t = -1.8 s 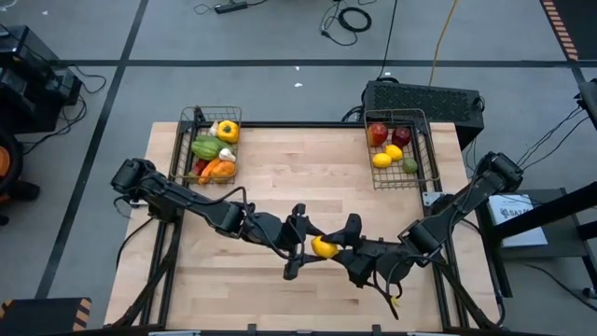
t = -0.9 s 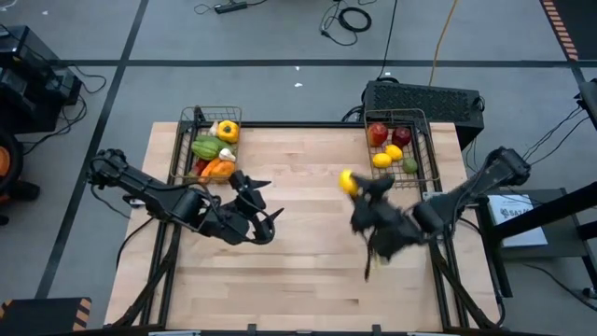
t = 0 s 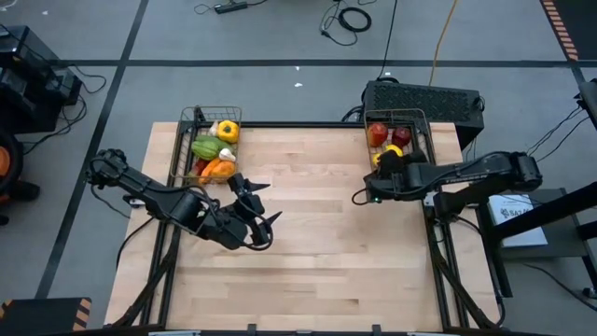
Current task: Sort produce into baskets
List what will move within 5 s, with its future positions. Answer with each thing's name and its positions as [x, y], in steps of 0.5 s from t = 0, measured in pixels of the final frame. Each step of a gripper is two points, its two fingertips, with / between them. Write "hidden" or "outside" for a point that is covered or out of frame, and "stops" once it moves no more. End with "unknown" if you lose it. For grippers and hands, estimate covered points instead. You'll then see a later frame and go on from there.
robot's left gripper: [271, 184]/[282, 210] [270, 185]/[282, 211] [254, 195]/[260, 211] [259, 227]/[259, 229] [243, 210]/[243, 210] [227, 199]/[227, 200] [223, 204]/[223, 204] [228, 211]/[228, 211] [226, 215]/[226, 215] [229, 217]/[229, 217] [234, 207]/[234, 208]
robot's right gripper: [381, 164]/[394, 157] [373, 169]/[392, 158] [352, 197]/[359, 182] [351, 228]/[351, 227] [357, 213]/[357, 213] [363, 211]/[363, 211] [364, 211]/[364, 211] [368, 210]/[368, 210] [370, 209]/[370, 209] [372, 209]/[372, 209] [376, 208]/[376, 208]

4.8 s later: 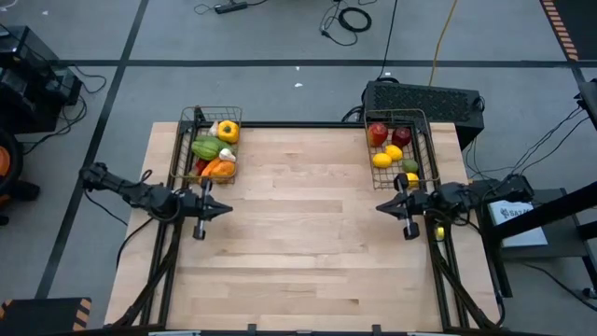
robot's left gripper: [232, 210]/[232, 211] [235, 203]/[235, 203] [236, 202]/[236, 202] [236, 198]/[236, 198] [236, 198]/[236, 198] [236, 197]/[236, 198] [236, 196]/[236, 196] stops

